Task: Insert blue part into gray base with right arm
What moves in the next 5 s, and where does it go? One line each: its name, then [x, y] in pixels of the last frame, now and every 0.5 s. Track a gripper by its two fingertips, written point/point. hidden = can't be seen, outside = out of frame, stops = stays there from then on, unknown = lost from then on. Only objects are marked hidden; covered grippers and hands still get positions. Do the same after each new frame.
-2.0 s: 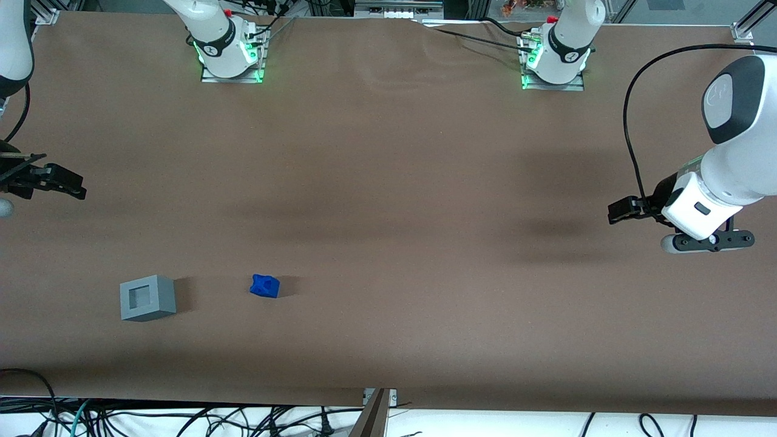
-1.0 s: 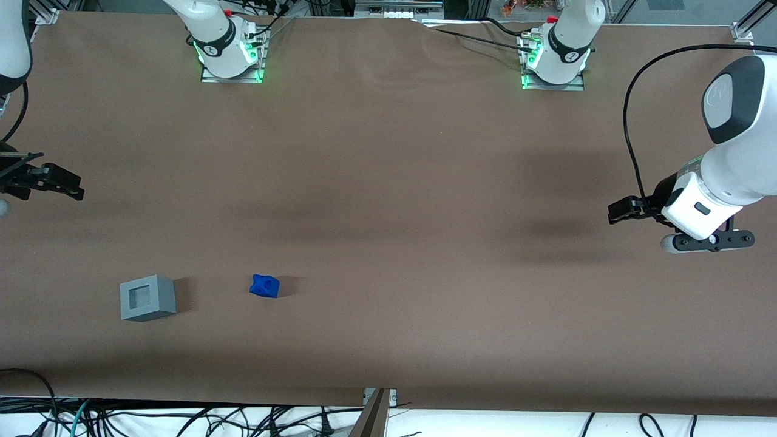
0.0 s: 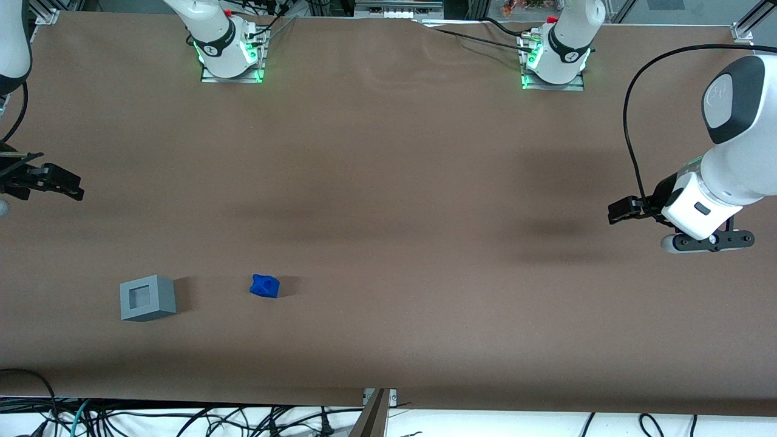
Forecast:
small blue part: [265, 286] [265, 286] [265, 286] [265, 286] [265, 286] [265, 286] [265, 286] [264, 287] [243, 288] [167, 288] [136, 286]
gripper: [31, 196]/[80, 197] [31, 196]/[80, 197] [49, 203]/[97, 201] [120, 237]/[162, 233] [207, 269]/[243, 272] [233, 275]/[266, 281] [241, 278]/[273, 284] [251, 282]/[272, 286] [240, 285]/[258, 286] [149, 286]/[170, 283] [117, 284]/[139, 280]

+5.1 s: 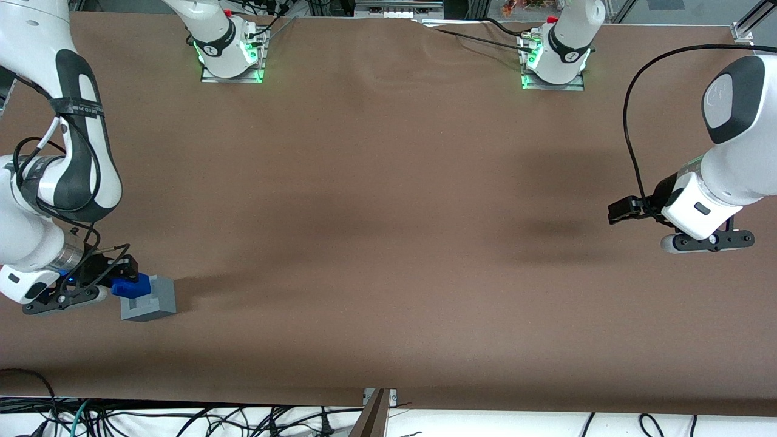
gripper: [115, 284]/[136, 279] [117, 287]/[137, 283] [114, 291]/[134, 287] [116, 291]/[135, 288] [111, 293]/[131, 290] [111, 293]/[131, 290] [112, 293]/[131, 290] [114, 292]/[133, 289] [120, 289]/[139, 286] [105, 289]/[140, 284] [66, 265]/[106, 256]

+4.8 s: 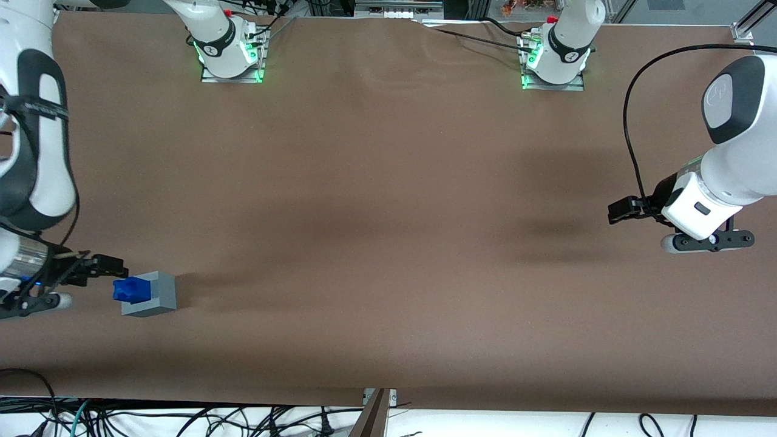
gripper: [90, 282]/[127, 275] [54, 238]/[96, 227] [57, 224]/[104, 210] [36, 200]/[89, 186] [45, 191]/[96, 182] [42, 192]/[93, 184] stops

